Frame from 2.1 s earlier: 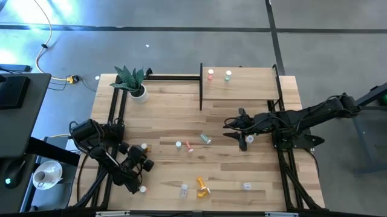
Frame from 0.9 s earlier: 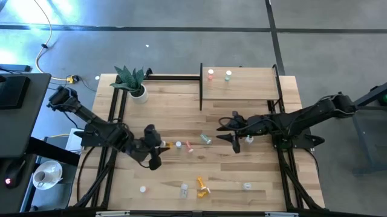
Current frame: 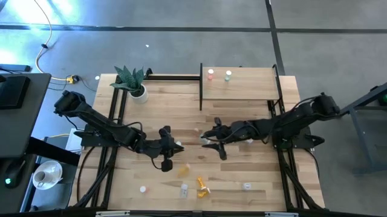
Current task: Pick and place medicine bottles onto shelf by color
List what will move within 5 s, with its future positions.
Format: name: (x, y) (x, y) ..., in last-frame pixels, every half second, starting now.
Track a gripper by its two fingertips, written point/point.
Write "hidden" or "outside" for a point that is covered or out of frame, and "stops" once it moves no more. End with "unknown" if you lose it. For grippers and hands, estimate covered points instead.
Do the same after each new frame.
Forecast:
orange pill bottle with white cap: (184, 170) (183, 180) stops
white medicine bottle: (249, 139) (249, 139) (249, 139) hidden hidden (249, 139) (249, 139) (246, 138) (242, 136) (238, 135) hidden
robot's right gripper: (202, 146)/(201, 139) (204, 146)/(204, 137) (218, 141)/(220, 134) (239, 137)/(243, 130) (253, 131)/(258, 124) (249, 135)/(254, 129) (248, 139)/(254, 134) (247, 141)/(253, 135) (248, 142)/(252, 138) (238, 135)/(241, 132) (236, 86)/(240, 83)

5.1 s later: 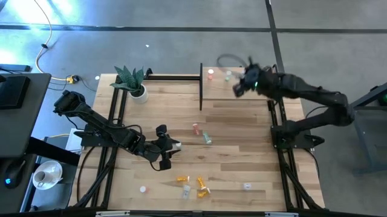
robot's left gripper: (180, 143)/(181, 150) (180, 143)/(181, 150) (180, 143)/(181, 150) (180, 143)/(181, 150) (180, 143)/(181, 150) (180, 144)/(180, 150) (180, 146)/(180, 153) (179, 165)/(178, 171) (181, 176)/(180, 182) stops
robot's right gripper: (240, 77)/(244, 74) (248, 71)/(253, 70) (244, 75)/(248, 74) (245, 77)/(249, 76) (244, 78)/(250, 76) (244, 75)/(250, 74) (243, 82)/(250, 79) (238, 99)/(244, 94) (235, 102)/(241, 97) stops

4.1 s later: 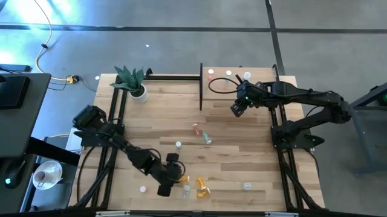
orange pill bottle with white cap: (183, 179) (183, 179) (183, 179) (183, 179) hidden (201, 156) (205, 149) (206, 142) stops
robot's left gripper: (181, 175)/(179, 182) (180, 175)/(179, 182) (180, 174)/(179, 180) (181, 176)/(180, 180) (185, 170)/(184, 174) (200, 153)/(200, 157) (210, 147)/(209, 151) (207, 141)/(206, 145) stops
robot's right gripper: (235, 102)/(241, 97) (235, 102)/(241, 97) (235, 102)/(241, 97) (235, 102)/(241, 97) (230, 112)/(235, 106) (227, 127)/(229, 119) (226, 144)/(227, 136) (221, 152)/(221, 143) (214, 144)/(215, 135) (212, 148)/(212, 139) (207, 142)/(208, 133)

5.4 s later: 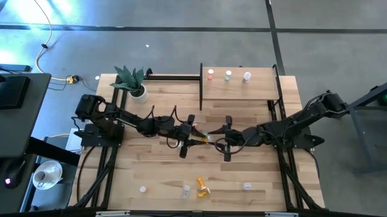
orange pill bottle with white cap: (207, 139) (207, 139) (209, 135) (217, 116) (241, 79) hidden hidden hidden hidden hidden hidden
robot's left gripper: (207, 138)/(206, 143) (207, 138)/(206, 142) (207, 135)/(206, 142) (200, 129)/(199, 139) (193, 126)/(193, 136) stops
robot's right gripper: (207, 142)/(208, 134) (207, 141)/(208, 136) (208, 141)/(208, 136) (213, 123)/(215, 118) (243, 73)/(247, 70) (260, 64)/(265, 63) (263, 70)/(267, 69) (262, 75)/(266, 74) (263, 76)/(268, 75) stops

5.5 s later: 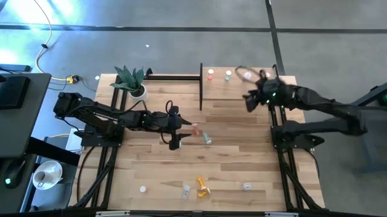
green pill bottle with white cap: (178, 145) (178, 145) (178, 145) (178, 145) (178, 145) (178, 145) (178, 145) (183, 146) (188, 147) (194, 147) (198, 146)
robot's left gripper: (191, 125)/(192, 134) (183, 124)/(184, 134) (174, 132)/(174, 142) (170, 138)/(171, 147) (171, 141)/(172, 149) (176, 143)/(178, 151) (179, 143)/(180, 151) (179, 145)/(180, 149) (183, 147)/(184, 150) (196, 146)/(196, 149) (200, 147)/(199, 150)
robot's right gripper: (242, 97)/(247, 93) (228, 122)/(233, 117) (215, 134)/(219, 128) (212, 135)/(215, 129) (208, 130)/(211, 123) (209, 128)/(212, 121) (209, 129)/(212, 122) (209, 129)/(212, 122) (208, 130)/(211, 123) (205, 138)/(206, 130) (202, 149)/(201, 141)

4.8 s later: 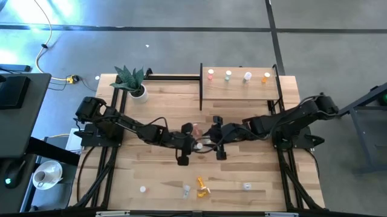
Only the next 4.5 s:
green pill bottle with white cap: (198, 146) (198, 146) (199, 146) (199, 146) (204, 138) (209, 128) (226, 95) (232, 81) (230, 90) (230, 86)
robot's left gripper: (200, 146)/(199, 150) (200, 146)/(200, 150) (201, 146)/(201, 149) (202, 144)/(202, 148) (202, 141)/(201, 150) (196, 135)/(196, 144) (190, 123)/(191, 131) stops
robot's right gripper: (203, 145)/(202, 137) (199, 151)/(198, 143) (199, 150)/(198, 143) (199, 149)/(199, 144) (200, 148)/(200, 144) (206, 129)/(207, 125) (224, 92)/(226, 88) (229, 80)/(232, 78) (228, 89)/(231, 87) (227, 84)/(230, 82)

